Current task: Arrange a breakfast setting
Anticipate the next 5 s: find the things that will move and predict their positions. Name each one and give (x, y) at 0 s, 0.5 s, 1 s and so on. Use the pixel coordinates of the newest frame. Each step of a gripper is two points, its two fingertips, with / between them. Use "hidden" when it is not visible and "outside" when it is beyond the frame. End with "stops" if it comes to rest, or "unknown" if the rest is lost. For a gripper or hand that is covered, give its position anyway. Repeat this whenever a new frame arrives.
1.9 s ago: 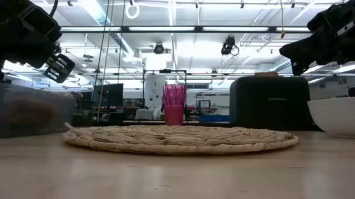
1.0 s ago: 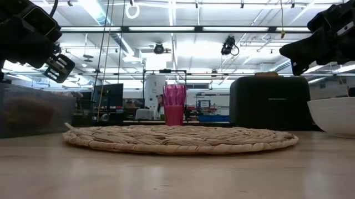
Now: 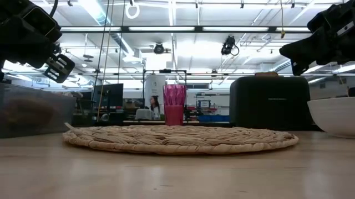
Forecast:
white ceramic bowl: (345, 117) (345, 117) (345, 117) (345, 117) (345, 117) (345, 117) (345, 117) (330, 114) (256, 102) (183, 90) (181, 96)
robot's left gripper: (48, 44)/(47, 43) (48, 44)/(47, 43) (48, 44)/(47, 43) (49, 44)/(47, 43) (75, 37)/(74, 36) (98, 29)/(98, 28) (98, 21)/(97, 20) (95, 5)/(95, 4) outside outside outside
robot's right gripper: (279, 51)/(277, 53) (279, 51)/(277, 53) (276, 21)/(274, 25) (263, 21)/(263, 22) (278, 46)/(280, 49) (297, 86)/(311, 87) (325, 114)/(338, 112) (323, 114)/(324, 114) (254, 55)/(254, 55) (204, 92)/(204, 92) (206, 112)/(203, 111)

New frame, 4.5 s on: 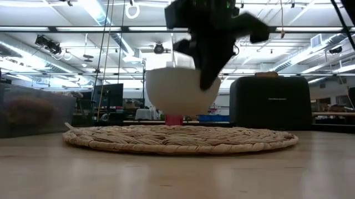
white ceramic bowl: (183, 90) (181, 96) (180, 102) (180, 106) stops
robot's right gripper: (204, 92)/(204, 92) (206, 112)/(203, 111) (211, 77)/(199, 78) outside outside outside outside outside outside outside outside

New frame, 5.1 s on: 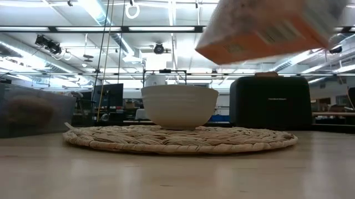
orange Cheerios cereal box: (277, 6) (255, 18) (233, 30) (245, 40) (256, 53) (252, 68) (251, 71) stops
robot's left gripper: outside outside outside outside outside (186, 27)/(194, 12) (186, 37)/(192, 24) (199, 41)/(202, 31) (207, 55)/(209, 47) (216, 61)/(219, 54) (219, 47)/(217, 37)
robot's right gripper: outside outside outside (270, 8)/(270, 8) (279, 28)/(279, 28) (264, 28)/(263, 29) (255, 11)/(253, 17) outside (303, 13)/(299, 24) (300, 37)/(293, 44) (293, 40)/(287, 44)

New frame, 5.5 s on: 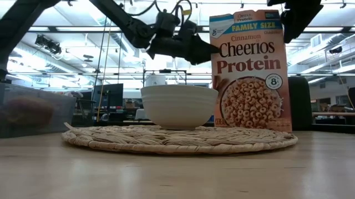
orange Cheerios cereal box: (250, 72) (255, 70) (253, 73) (252, 75) (245, 75) (236, 60) (229, 28) hidden hidden hidden hidden
robot's left gripper: (221, 54)/(221, 47) (226, 46)/(226, 35) (218, 52)/(221, 45) (215, 61)/(217, 53) (220, 65)/(223, 58) (224, 59)/(226, 51) (218, 33)/(219, 28) outside outside outside outside
robot's right gripper: (293, 40)/(286, 44) (294, 34)/(288, 40) (296, 26)/(296, 31) (288, 55)/(284, 48) (278, 61)/(274, 55) (263, 56)/(261, 50) (266, 26)/(268, 29) outside outside outside outside

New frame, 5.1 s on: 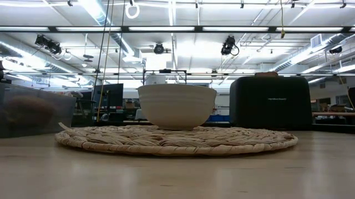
orange Cheerios cereal box: hidden hidden (254, 2) (255, 4) (256, 19) (257, 36) (253, 34) (248, 32) (244, 31) (241, 30) (239, 30)
robot's left gripper: outside outside outside (125, 1)/outside (135, 21)/outside (141, 25)/outside (141, 23)/outside (141, 23)/outside (140, 23)/outside (140, 28)/(150, 5) (141, 27)/(150, 4)
robot's right gripper: outside outside outside outside outside/(285, 15) (294, 4)/(280, 22) outside/(277, 16) outside/(273, 10) outside/(269, 8) outside/(270, 3) outside

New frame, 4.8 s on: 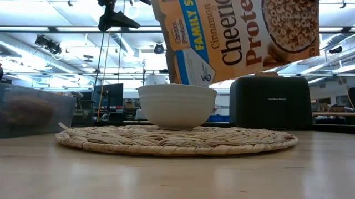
orange Cheerios cereal box: (240, 30) (239, 31) (237, 36) (247, 30) (253, 26) (259, 22) (274, 12) hidden hidden hidden hidden
robot's left gripper: (141, 27)/(150, 4) (141, 27)/(150, 4) (141, 26)/(151, 4) (141, 26)/(151, 3) (146, 17)/outside outside outside outside outside outside outside
robot's right gripper: outside outside/(269, 0) outside/(267, 7) outside outside outside/(291, 4) outside outside outside outside outside

